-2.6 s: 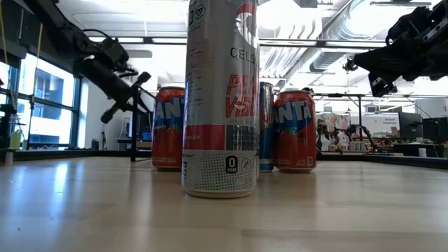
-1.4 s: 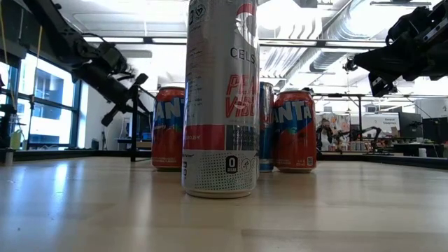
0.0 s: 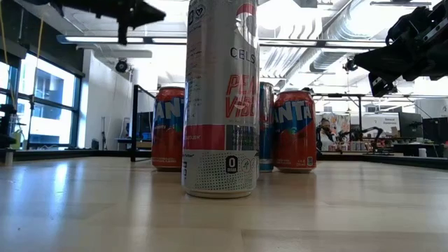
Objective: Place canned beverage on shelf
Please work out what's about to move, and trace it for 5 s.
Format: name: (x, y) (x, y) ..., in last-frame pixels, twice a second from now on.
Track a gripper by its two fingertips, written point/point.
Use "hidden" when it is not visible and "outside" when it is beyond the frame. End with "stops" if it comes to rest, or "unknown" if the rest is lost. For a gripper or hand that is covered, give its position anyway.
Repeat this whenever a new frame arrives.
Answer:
robot's left gripper: (165, 18)/(165, 18) outside outside outside outside outside stops
robot's right gripper: (354, 61)/(354, 61) (354, 61)/(354, 61) (354, 61)/(353, 61) (354, 61)/(354, 61) (354, 61)/(354, 61) (350, 61)/(350, 61) (356, 11)/(356, 11) outside outside/(245, 5) (237, 29)/(228, 48) (244, 82)/(218, 91)

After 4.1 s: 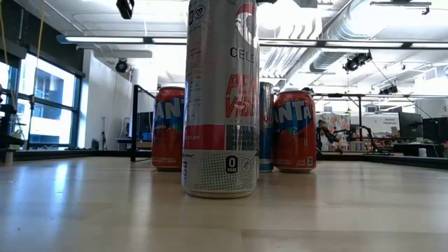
orange Fanta can: (174, 129) (174, 129) (174, 129) (174, 129) (171, 129) (164, 129) (158, 129) stops
robot's right gripper: outside/(235, 5) (242, 42)/(227, 59) (243, 87)/(215, 94) (238, 106)/(209, 110) (234, 105)/(212, 108) (224, 54)/(204, 61) (241, 51)/(228, 57) (211, 63)/(219, 70) (202, 93)/(217, 99) (205, 102)/(220, 106) (202, 102)/(218, 106)

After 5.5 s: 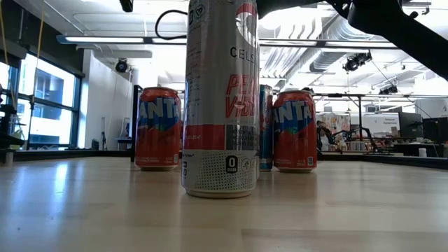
robot's right gripper: (200, 101)/(214, 105) (197, 96)/(212, 101) (214, 86)/(226, 93) (220, 66)/(225, 82) (229, 65)/(232, 83) (239, 31)/(245, 57) (220, 12)/(227, 46) (226, 34)/(233, 49) (223, 91)/(224, 91) (225, 110)/(225, 110) (225, 109)/(225, 109)

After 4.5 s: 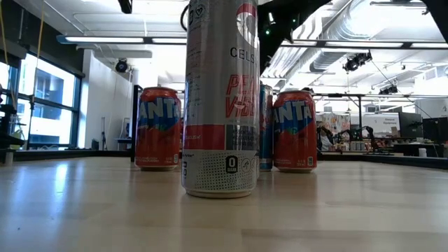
robot's right gripper: (225, 110)/(225, 110) (225, 109)/(225, 109) (223, 108)/(223, 108) (218, 104)/(218, 104) (215, 102)/(215, 102) (212, 100)/(212, 100) (208, 96)/(208, 96) (212, 101)/(212, 101) (219, 116)/(219, 116) (213, 112)/(213, 112) (206, 104)/(206, 104)

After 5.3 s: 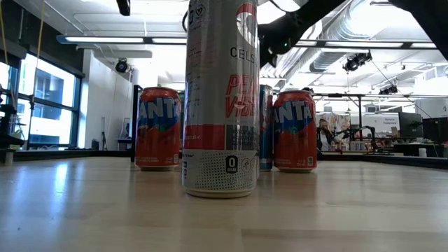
robot's left gripper: outside outside outside outside outside outside outside outside outside outside (134, 46)/(134, 46)
robot's right gripper: (200, 108)/(200, 108) (203, 103)/(203, 103) (203, 112)/(203, 112) (198, 108)/(198, 108) (192, 114)/(192, 114) (189, 106)/(189, 106) (191, 107)/(191, 107) (185, 105)/(185, 105) (179, 111)/(179, 111) (182, 114)/(182, 114) (206, 102)/(206, 102)

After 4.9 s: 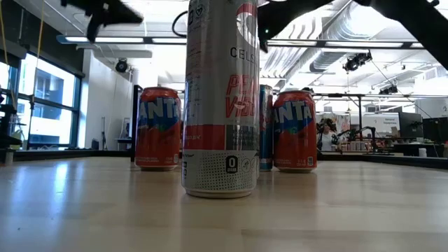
robot's left gripper: (141, 26)/(141, 26) (129, 82)/(129, 82) (133, 95)/(133, 95) (139, 106)/(139, 106) (144, 115)/(144, 115) (150, 116)/(150, 116) (140, 104)/(140, 104) (138, 56)/(138, 56) outside outside outside
robot's right gripper: (202, 105)/(202, 105) (223, 90)/(223, 90) (245, 72)/(245, 72) (243, 68)/(243, 68) (240, 65)/(240, 65) (240, 64)/(240, 64) (223, 59)/(223, 59) (188, 73)/(188, 73) (165, 93)/(165, 93) (165, 98)/(165, 98) (166, 97)/(166, 97)

